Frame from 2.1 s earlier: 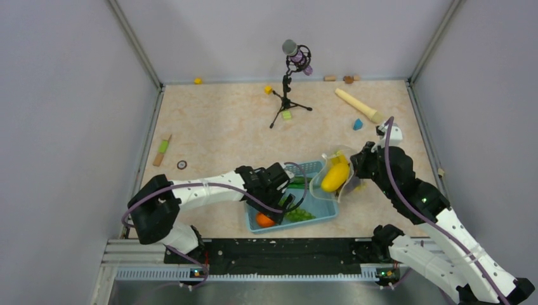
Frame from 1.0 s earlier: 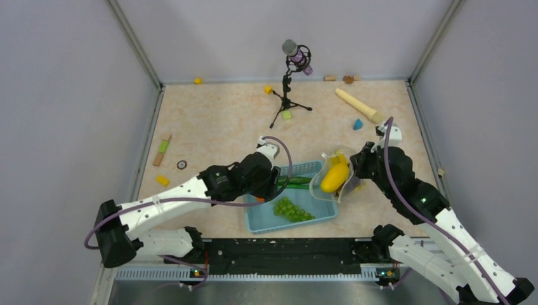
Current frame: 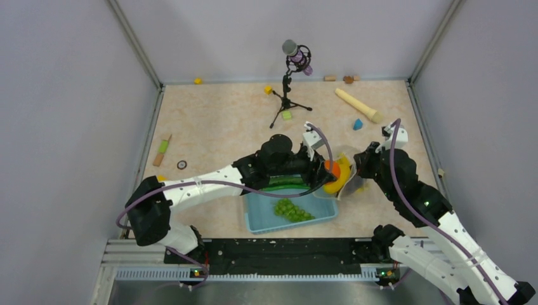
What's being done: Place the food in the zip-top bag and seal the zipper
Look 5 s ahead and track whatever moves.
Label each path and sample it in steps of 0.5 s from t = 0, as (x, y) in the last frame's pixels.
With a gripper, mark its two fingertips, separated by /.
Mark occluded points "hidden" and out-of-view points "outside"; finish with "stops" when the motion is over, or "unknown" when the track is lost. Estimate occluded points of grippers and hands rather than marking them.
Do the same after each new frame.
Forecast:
orange fruit: (331, 169) (340, 167) (326, 185) (324, 185) (322, 185) (322, 185) (336, 192) (341, 194) (337, 193) (359, 180) (359, 175)
clear zip-top bag: (340, 174) (340, 174) (341, 174) (341, 174) (341, 174) (341, 174) (342, 177) (344, 179) (343, 178) (361, 161) (358, 160)
yellow mango: (337, 178) (338, 178) (341, 173) (341, 174) (341, 175) (341, 175) (342, 176) (342, 178) (342, 176) (351, 157) (353, 155)
yellow bananas: (342, 162) (344, 162) (345, 161) (345, 161) (345, 161) (345, 161) (342, 165) (342, 167) (343, 166) (349, 153) (353, 153)
dark purple eggplant: (353, 184) (353, 184) (354, 184) (354, 184) (354, 184) (354, 184) (355, 183) (357, 183) (356, 183) (363, 163) (361, 168)
robot's left gripper: (330, 166)/(336, 177) (339, 165)/(345, 175) (336, 160)/(349, 177) (329, 162)/(341, 180) (288, 165)/(306, 178) (285, 181)/(303, 192) (305, 174)/(322, 186) (316, 184)/(326, 193) (324, 191)/(324, 191) (343, 160)/(343, 160) (350, 139)/(350, 139)
robot's right gripper: (356, 155)/(357, 155) (356, 154)/(357, 155) (356, 155)/(357, 155) (356, 155)/(357, 155) (356, 155)/(357, 155) (356, 155)/(357, 155) (355, 155)/(355, 155) (354, 155)/(355, 155) (355, 155)/(356, 155) (387, 151)/(387, 152) (385, 161)/(386, 161)

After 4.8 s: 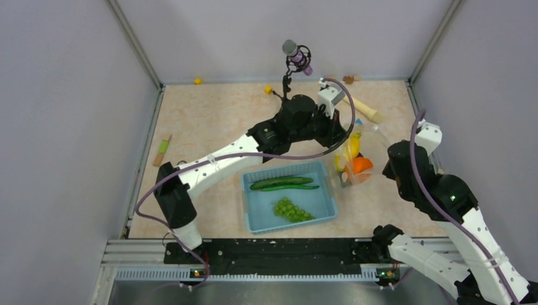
orange fruit: (359, 169) (360, 186) (350, 183) (344, 184) (342, 187) stops
green grape bunch: (293, 211) (293, 211) (293, 211) (293, 211) (293, 211) (293, 211) (293, 211) (299, 210) (303, 208) (295, 191) (297, 176)
clear zip-top bag: (357, 156) (361, 169) (352, 167) (346, 169) (340, 173) stops
yellow mango: (351, 149) (358, 167) (349, 166) (342, 167) (337, 169) stops
yellow bananas: (347, 150) (366, 160) (359, 158) (351, 157) (345, 159) stops
dark purple eggplant: (357, 162) (368, 181) (362, 181) (357, 183) stops
robot's left gripper: (347, 134)/(347, 134) (345, 155)/(345, 155) (338, 152)/(338, 152) (317, 157)/(322, 162) (301, 164)/(316, 178) (273, 185)/(292, 193) (272, 205)/(290, 210) (279, 215)/(287, 218) (285, 216)/(285, 216) (282, 198)/(282, 198) (276, 183)/(276, 183)
robot's right gripper: (392, 159)/(393, 159) (378, 160)/(380, 160) (367, 158)/(369, 158) (360, 158)/(361, 158) (351, 159)/(352, 159) stops

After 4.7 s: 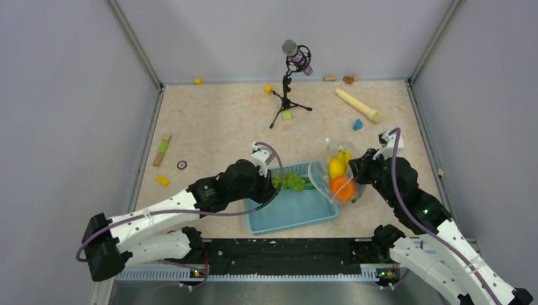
orange fruit: (343, 189) (343, 189) (343, 189) (343, 189) (341, 189) (341, 189) (341, 189) (341, 189) (340, 188) (336, 175) (314, 159)
green grape bunch: (289, 181) (305, 171) (319, 163) (332, 159) (338, 152) (337, 160) (337, 165) (337, 164) (335, 163) (331, 151) (312, 138)
clear zip-top bag: (338, 174) (338, 174) (338, 174) (339, 174) (340, 174) (341, 175) (341, 175) (341, 175) (340, 174) (334, 159) (312, 142)
yellow mango: (336, 169) (337, 169) (337, 170) (337, 170) (336, 171) (336, 172) (336, 173) (336, 173) (336, 172) (331, 157) (310, 138)
yellow bananas: (344, 159) (344, 159) (344, 159) (344, 159) (343, 160) (343, 161) (343, 161) (344, 161) (343, 160) (339, 146) (317, 127)
dark purple eggplant: (356, 185) (356, 185) (356, 185) (356, 185) (357, 187) (358, 188) (358, 188) (358, 188) (358, 187) (351, 169) (327, 146)
robot's left gripper: (277, 191)/(277, 191) (284, 178)/(284, 178) (308, 168)/(308, 168) (322, 164)/(322, 164) (329, 159)/(329, 159) (324, 171)/(329, 175) (309, 160)/(326, 174) (311, 150)/(326, 161) (322, 143)/(331, 149) (331, 136)/(331, 136) (315, 101)/(315, 101)
robot's right gripper: (350, 160)/(351, 160) (350, 160)/(351, 160) (349, 160)/(350, 160) (346, 161)/(347, 161) (347, 160)/(348, 160) (347, 160)/(347, 160) (349, 159)/(349, 159) (349, 159)/(350, 159) (349, 159)/(350, 159) (349, 157)/(356, 157) (347, 151)/(369, 152)

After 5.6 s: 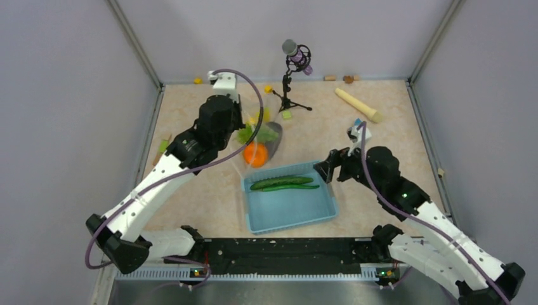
orange fruit: (256, 154) (223, 172) (231, 187) (231, 187) (233, 186) (236, 184) stops
green grape bunch: (256, 134) (212, 162) (223, 170) (227, 169) (233, 167) (236, 165) (238, 164) stops
clear zip-top bag: (256, 142) (220, 166) (228, 176) (231, 176) (234, 174) (237, 173) stops
yellow mango: (253, 128) (204, 174) (213, 184) (215, 181) (219, 177) (221, 174) stops
dark green cucumber: (282, 181) (282, 181) (286, 180) (285, 179) (295, 175) (309, 169) (310, 168) (311, 171) (311, 174) stops
thin green chili pepper: (290, 187) (290, 187) (290, 187) hidden (300, 182) (317, 177) (317, 176) (317, 183) (318, 190) (318, 188) (313, 187)
light blue plastic basket: (291, 198) (291, 198) (292, 197) (291, 195) (299, 192) (311, 185) (311, 183) (310, 181) stops
robot's left gripper: (237, 108)/(237, 108) (203, 136)/(203, 136) (212, 149)/(212, 149) (218, 146)/(218, 146) (235, 141)/(235, 141) (236, 139)/(236, 139) (237, 141)/(237, 141) stops
robot's right gripper: (314, 165)/(332, 158) (276, 195)/(282, 176) (264, 189)/(267, 171) (270, 190)/(273, 174) (297, 176)/(307, 166) (317, 172)/(331, 167) (294, 169)/(305, 159) (297, 172)/(306, 164) (293, 173)/(304, 165) (288, 165)/(299, 160) (293, 165)/(299, 162)

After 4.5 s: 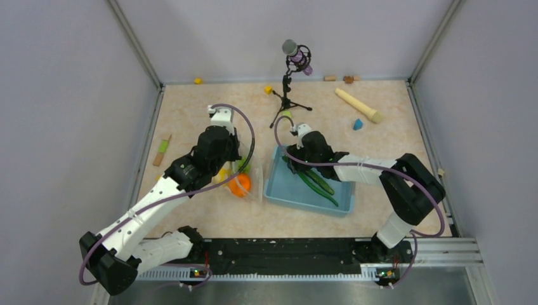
orange fruit: (240, 185) (240, 185) (239, 186) (240, 187) (246, 189) (246, 192) (245, 193) (245, 193) (247, 196) stops
green grape bunch: (240, 166) (240, 166) (240, 168) (240, 168) (245, 171) (245, 174) (243, 175) stops
clear zip-top bag: (239, 174) (239, 174) (239, 175) (240, 176) (246, 179) stops
yellow mango: (223, 174) (223, 174) (224, 174) (225, 175) (233, 177) (236, 179) (236, 179) (235, 180) (236, 184) stops
yellow bananas: hidden hidden hidden (224, 169) (232, 169) (235, 170) (235, 170) (235, 169) (234, 173) (233, 177) (232, 177)
dark green cucumber: (312, 174) (309, 178) (307, 168) (286, 152) (259, 152) (246, 161) (244, 169) (243, 173) stops
robot's left gripper: (237, 143)/(237, 143) (238, 143)/(238, 143) (237, 144)/(237, 144) (235, 146)/(235, 146) (238, 146)/(238, 146) (243, 149)/(243, 149) (243, 150)/(243, 150) (243, 149)/(243, 149) (242, 154)/(242, 154) (240, 156)/(240, 156) (234, 156)/(234, 156)
robot's right gripper: (288, 165)/(299, 160) (293, 164)/(299, 162) (292, 152)/(298, 149) (273, 141)/(277, 133) (245, 154)/(245, 144) (235, 163)/(234, 152) (235, 177)/(233, 166) (229, 183)/(227, 172) (225, 184)/(222, 173) (227, 180)/(225, 170) (230, 181)/(227, 170)

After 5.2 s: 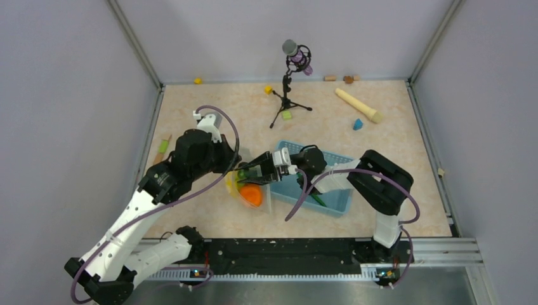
orange fruit: (250, 195) (256, 190) (254, 186) (248, 190) (245, 192) (248, 189) (244, 190) (257, 190) (263, 187) (264, 188) (248, 189)
dark green cucumber: (246, 174) (251, 164) (251, 162) (253, 161) (253, 162) (248, 163) (243, 162) (244, 165) (245, 171) stops
robot's left gripper: (239, 157)/(239, 157) (241, 153)/(241, 153) (240, 147)/(240, 147) (237, 146)/(237, 146) (238, 148)/(238, 148) (242, 150)/(242, 150) (239, 151)/(239, 151) stops
robot's right gripper: (237, 181)/(235, 170) (239, 169)/(240, 159) (239, 166)/(242, 154) (243, 162)/(249, 146) (245, 162)/(246, 156) (241, 158)/(244, 153) (238, 154)/(242, 149) (240, 156)/(245, 152) (238, 160)/(242, 156) (237, 161)/(241, 155) (241, 178)/(247, 166)

